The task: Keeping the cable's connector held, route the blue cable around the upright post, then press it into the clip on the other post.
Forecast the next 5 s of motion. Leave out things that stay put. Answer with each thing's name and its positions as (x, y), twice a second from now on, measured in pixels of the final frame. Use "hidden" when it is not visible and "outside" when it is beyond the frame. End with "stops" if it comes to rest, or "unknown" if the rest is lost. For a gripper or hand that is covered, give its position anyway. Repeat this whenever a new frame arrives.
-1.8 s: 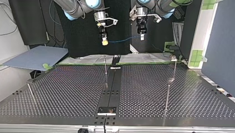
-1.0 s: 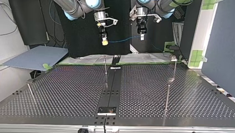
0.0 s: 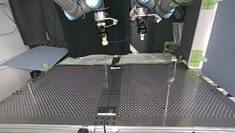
robot's right gripper: (105, 42) (105, 42) (105, 42) (105, 42) (105, 42) (105, 42) (105, 42) (106, 42) (106, 38) stops

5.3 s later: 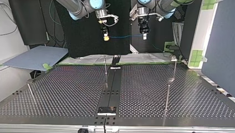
blue cable with connector: (137, 36) (138, 38) (139, 43) (140, 50) (144, 58) (147, 66) (151, 75) (155, 82) (159, 87) (160, 91) (158, 91)
robot's left gripper: (144, 38) (146, 39) (148, 43) (151, 53) (160, 62) (165, 72) (174, 84) (181, 92) (191, 104) (196, 107) (187, 105)
robot's right gripper: (106, 37) (108, 42) (109, 50) (107, 56) (110, 62) (112, 68) (113, 75) (116, 82) (118, 85) stops

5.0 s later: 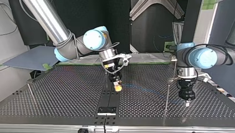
blue cable with connector: (158, 91) (156, 91) (155, 91) (153, 90) (152, 88) (152, 87) (151, 86) (150, 86) (150, 85) (149, 85) (148, 84)
robot's left gripper: (187, 105) (179, 101) (176, 99) (176, 96) (174, 95) stops
robot's right gripper: (119, 86) (119, 83) (120, 79) (120, 74) (119, 68) (118, 59) (116, 52) (114, 48) (108, 47) (102, 45) (100, 39)

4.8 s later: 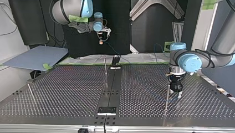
robot's left gripper: (175, 94) (175, 94) (174, 94) (173, 93) (172, 91) (179, 88) (183, 90) (186, 92) (185, 95) (174, 93) (172, 88)
robot's right gripper: (101, 41) (99, 35) (96, 38) (93, 42) (91, 48) stops

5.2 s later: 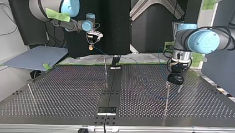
robot's left gripper: (173, 88) (172, 84) (175, 80) (172, 74) (175, 79) (171, 78) (170, 79) (172, 81) (174, 79) (175, 79) (170, 80)

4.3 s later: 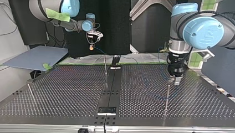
robot's left gripper: (174, 79) (174, 78) (163, 85) (152, 87) (151, 90) (151, 90) (153, 92) (153, 92) (150, 91) (148, 89) (147, 86)

